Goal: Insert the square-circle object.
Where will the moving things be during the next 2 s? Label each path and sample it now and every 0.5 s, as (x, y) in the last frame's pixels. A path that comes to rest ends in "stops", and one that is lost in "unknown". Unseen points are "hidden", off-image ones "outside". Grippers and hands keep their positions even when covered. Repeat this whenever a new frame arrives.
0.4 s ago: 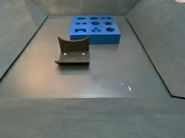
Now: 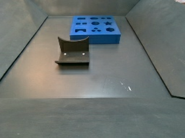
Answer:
red square-circle peg: hidden (108, 1) (108, 4) (108, 7) (109, 10)

